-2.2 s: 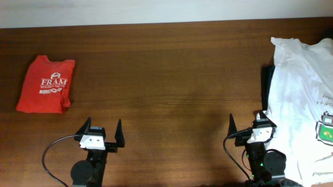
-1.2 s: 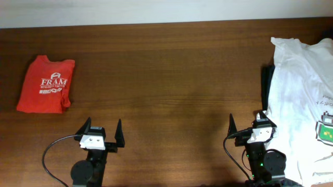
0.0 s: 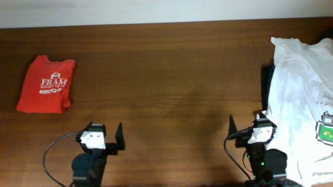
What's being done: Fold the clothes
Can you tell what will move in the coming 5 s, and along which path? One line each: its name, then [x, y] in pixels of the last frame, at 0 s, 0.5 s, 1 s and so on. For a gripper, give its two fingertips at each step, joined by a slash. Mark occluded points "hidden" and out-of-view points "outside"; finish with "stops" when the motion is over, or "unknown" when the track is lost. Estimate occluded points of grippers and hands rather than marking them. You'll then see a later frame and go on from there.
white t-shirt with robot print: [304, 108] [304, 108] [304, 108] [296, 107] [263, 105] [246, 104] [246, 105] [211, 97] [160, 84] [157, 85] [154, 87]
robot's left gripper: [91, 122]/[118, 123] [92, 110]/[119, 110] [93, 109]/[120, 110] [93, 109]/[120, 110] [93, 109]/[120, 110] [106, 108]/[130, 111] [151, 121]/[165, 127] [129, 75]/[129, 75] [99, 113]/[121, 106] [130, 120]/[146, 118] [113, 132]/[113, 132]
robot's right gripper: [231, 116]/[259, 112] [231, 108]/[257, 107] [256, 116]/[275, 127] [263, 114]/[263, 114] [193, 95]/[195, 95] [209, 95]/[233, 98] [230, 100]/[255, 108] stops

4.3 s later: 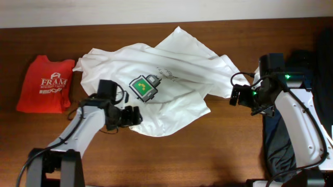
white t-shirt with robot print: [159, 84] [156, 86] [153, 88] [151, 88] [151, 88] [151, 89] [150, 90] [147, 94] [146, 95] [146, 95] [148, 87]
robot's left gripper: [121, 121]/[140, 117] [136, 126]/[137, 126] [75, 118]/[95, 109] [115, 143]/[136, 132] [132, 136]/[135, 135] [126, 139]/[138, 134] [133, 129]/[133, 129] [115, 143]/[115, 143] [112, 146]/[112, 146] [113, 144]/[113, 144] [108, 105]/[108, 105]
robot's right gripper: [230, 101]/[255, 110] [230, 102]/[255, 110] [231, 102]/[255, 110] [231, 102]/[256, 110] [231, 103]/[256, 111] [231, 103]/[256, 111] [231, 103]/[256, 111] [227, 115]/[251, 123] [220, 113]/[236, 121] [225, 112]/[229, 113] [237, 93]/[237, 93]

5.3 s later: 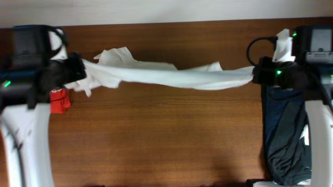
white t-shirt with robot print: [153, 74] [158, 76] [161, 49] [164, 36] [170, 88] [169, 89] [168, 88] stops
robot's left gripper: [81, 69]/[81, 69] [53, 66]/[53, 66] outside [88, 51]/[88, 51] [105, 130]/[105, 130] [97, 129]/[97, 129] [103, 99]/[104, 99] [105, 91]/[106, 91] [107, 81]/[111, 80] [133, 107]/[139, 108] [132, 103]/[132, 103]
robot's right gripper: [254, 72]/[254, 72] [286, 64]/[286, 64] [263, 4]/[263, 4] [267, 53]/[267, 53] [252, 124]/[253, 124] [249, 129]/[249, 129] [241, 101]/[241, 101] [240, 86]/[241, 86] [237, 94]/[242, 96] [234, 108]/[239, 110] [234, 108]/[239, 110]

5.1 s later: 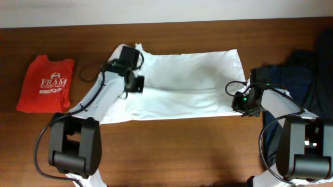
white t-shirt with robot print: [168, 86] [168, 86] [168, 86] [168, 86] [167, 89] [167, 95] [167, 102] [167, 106] stops
robot's left gripper: [133, 86]/[133, 86] [115, 92]/[124, 92] [108, 100]/[117, 97] [110, 78]/[110, 78] [95, 100]/[105, 93] [95, 113]/[105, 107] [93, 122]/[104, 116] [79, 130]/[89, 122] [84, 115]/[95, 108] [91, 113]/[103, 107] [91, 113]/[103, 107]
robot's right gripper: [234, 108]/[239, 110] [234, 108]/[239, 110] [234, 108]/[239, 110] [234, 108]/[239, 110] [234, 108]/[239, 110] [239, 101]/[251, 105] [244, 117]/[244, 117] [242, 136]/[247, 138] [235, 98]/[246, 102] [237, 106]/[245, 109] [243, 97]/[244, 97]

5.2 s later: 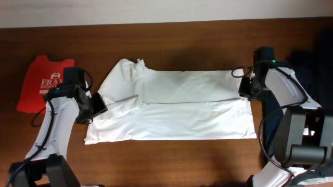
white t-shirt with robot print: [169, 104] [169, 104] [168, 109] [168, 111] [168, 111] [168, 111] [168, 112] [168, 112] [168, 118] [167, 126] [166, 130]
robot's left gripper: [91, 113]/[103, 106] [94, 115]/[105, 109] [91, 137]/[102, 130] [84, 106]/[100, 99] [103, 63]/[118, 62] [120, 69]/[120, 69] [113, 72]/[113, 72] [113, 76]/[113, 76] [107, 90]/[107, 90] [99, 111]/[99, 111] [100, 132]/[103, 131]
robot's right gripper: [243, 96]/[251, 98] [239, 119]/[243, 120] [238, 131]/[244, 133] [234, 108]/[252, 114] [234, 99]/[254, 106] [234, 95]/[253, 101] [231, 73]/[249, 77] [238, 79]/[238, 79] [249, 88]/[249, 89] [250, 114]/[250, 115] [248, 124]/[252, 125]

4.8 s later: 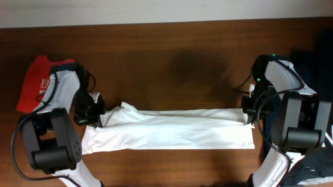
robot's left gripper: [101, 126]/[101, 126] [99, 133]/[104, 131] [110, 103]/[120, 101] [118, 103]/[130, 102] [121, 104]/[135, 103] [129, 111]/[140, 110] [150, 127]/[150, 127] [160, 131]/[165, 133] [142, 116]/[150, 116] [142, 116]/[144, 116] [156, 119]/[157, 119]
robot's right gripper: [248, 124]/[250, 124] [247, 126]/[254, 127] [244, 113]/[255, 116] [250, 135]/[250, 135] [242, 131]/[258, 137] stops

